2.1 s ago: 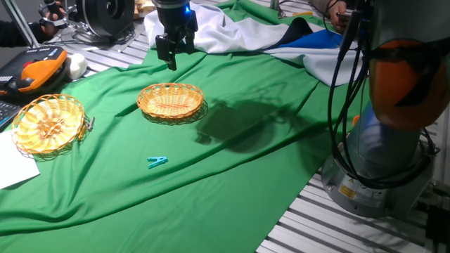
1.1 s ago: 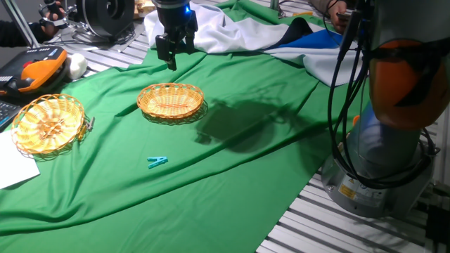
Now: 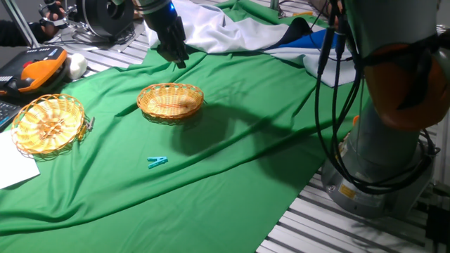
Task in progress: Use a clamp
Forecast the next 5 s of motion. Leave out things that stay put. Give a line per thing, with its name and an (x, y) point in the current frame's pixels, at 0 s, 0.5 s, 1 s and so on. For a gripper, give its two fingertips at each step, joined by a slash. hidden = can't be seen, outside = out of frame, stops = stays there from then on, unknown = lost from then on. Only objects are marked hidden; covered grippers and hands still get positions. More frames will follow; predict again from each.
gripper: (183, 67)/(186, 58) (184, 62)/(184, 62) (184, 62)/(184, 62) (184, 62)/(184, 62) (184, 63)/(184, 63) (184, 62)/(184, 62) (184, 63)/(184, 63) (176, 83)/(178, 78) (170, 101)/(173, 93) (160, 112)/(161, 110) (159, 113)/(159, 113)

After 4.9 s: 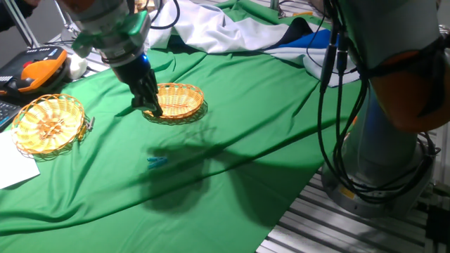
gripper: (159, 113)/(159, 113) (159, 113)/(159, 113) (154, 120)/(154, 118) (142, 140)/(145, 132) (145, 154)/(147, 145) (147, 157)/(150, 147) (148, 161)/(152, 147) (148, 165)/(152, 152) (150, 168)/(153, 154) stops

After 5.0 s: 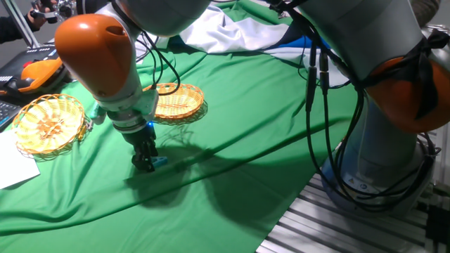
turquoise clothespin: (157, 162) (158, 162) (157, 158) (153, 145) (148, 130) (145, 122) (144, 123) stops
gripper: (151, 169)/(154, 155) (151, 166)/(153, 158) (151, 163)/(152, 158) (147, 152)/(148, 147) (141, 133)/(143, 129) (138, 124)/(140, 120) stops

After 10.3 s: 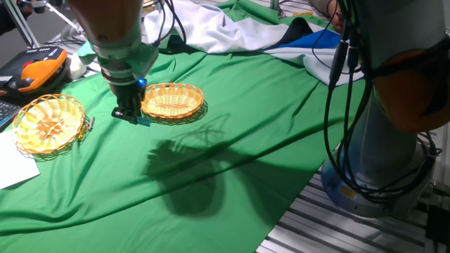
turquoise clothespin: (141, 121) (141, 118) (137, 105) (136, 103) (136, 102) (137, 104) (138, 106) stops
gripper: (134, 121)/(137, 116) (134, 120)/(136, 115) (129, 105)/(131, 100) (126, 102)/(128, 98) (127, 102)/(129, 97) (129, 105)/(130, 100) (131, 107)/(132, 102) stops

